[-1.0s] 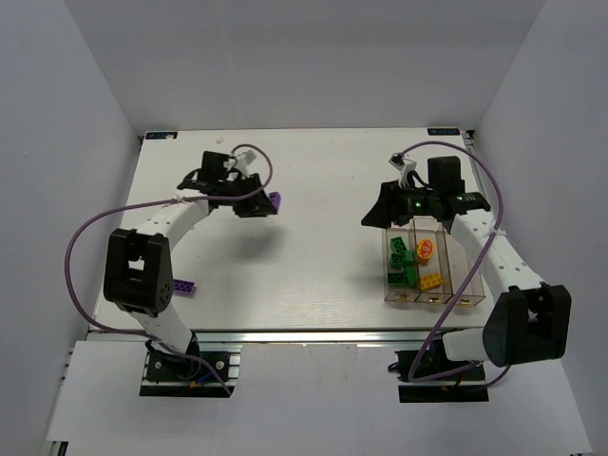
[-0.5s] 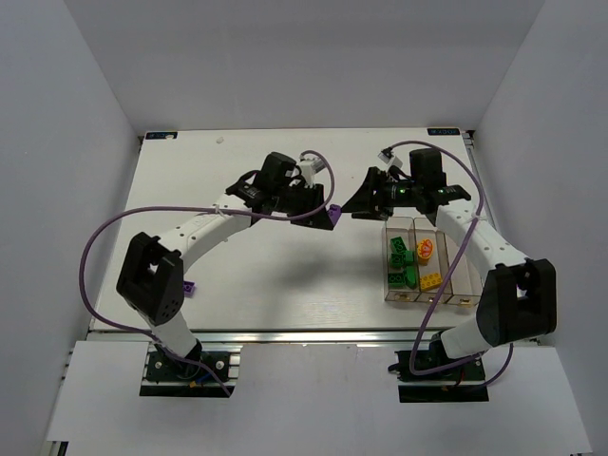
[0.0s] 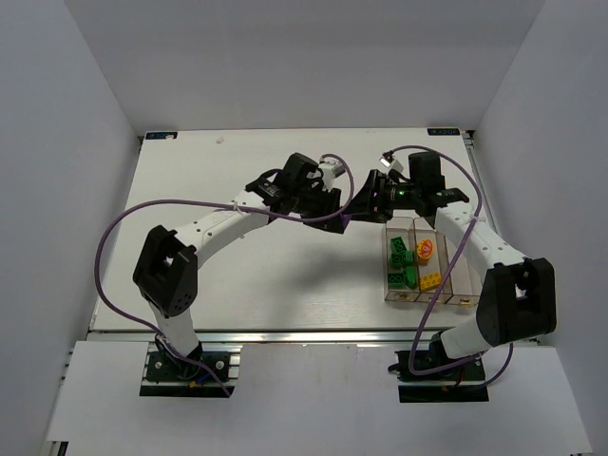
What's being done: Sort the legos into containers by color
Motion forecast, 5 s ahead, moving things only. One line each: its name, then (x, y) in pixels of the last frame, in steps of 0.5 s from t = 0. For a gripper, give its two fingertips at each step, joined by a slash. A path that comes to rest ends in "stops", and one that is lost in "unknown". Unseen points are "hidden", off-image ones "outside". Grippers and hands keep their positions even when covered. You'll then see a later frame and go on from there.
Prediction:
purple lego brick: (345, 219) (347, 219) (351, 218) (413, 203) (467, 219) (457, 250) (453, 264) stops
purple lego brick: hidden hidden hidden (182, 287) (182, 287) (182, 287) (182, 287) (182, 287) (182, 287) (184, 285) (194, 275)
robot's left gripper: (335, 228)/(344, 231) (336, 227)/(345, 230) (333, 225)/(350, 231) (291, 219)/(317, 223) (243, 249)/(273, 241) (232, 259)/(262, 246) (211, 270)/(240, 252) (189, 280)/(207, 257) (183, 291)/(195, 269) (178, 298)/(188, 279) (187, 282)/(191, 271)
robot's right gripper: (341, 210)/(350, 216) (344, 213)/(350, 216) (345, 213)/(350, 216) (404, 192)/(410, 194) (471, 210)/(480, 211) (457, 246)/(465, 246) (443, 221)/(466, 216) (392, 242)/(400, 228) (389, 237)/(398, 224) (389, 238)/(398, 226) (384, 240)/(393, 229)

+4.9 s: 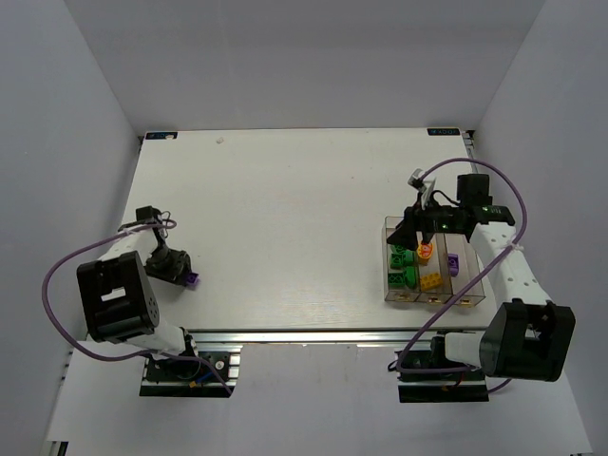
purple lego brick: (188, 278) (245, 243) (284, 227) (301, 227) (304, 226) (318, 223) (372, 213) (429, 225) (458, 248) (464, 261) (464, 263)
robot's left gripper: (184, 284)/(189, 274) (249, 251)/(254, 241) (287, 233)/(293, 224) (301, 228)/(308, 218) (306, 227)/(312, 217) (306, 228)/(315, 212) (298, 220)/(313, 197) (269, 215)/(292, 200) (262, 225)/(287, 213) (261, 225)/(286, 213) (257, 203)/(284, 196)
robot's right gripper: (386, 239)/(395, 228) (330, 238)/(340, 233) (299, 230)/(315, 228) (301, 227)/(315, 225) (303, 225)/(313, 224) (307, 222)/(313, 221) (347, 223)/(353, 220) (431, 224)/(440, 223) (460, 246)/(468, 246) (451, 248)/(478, 245) (417, 209)/(440, 202)

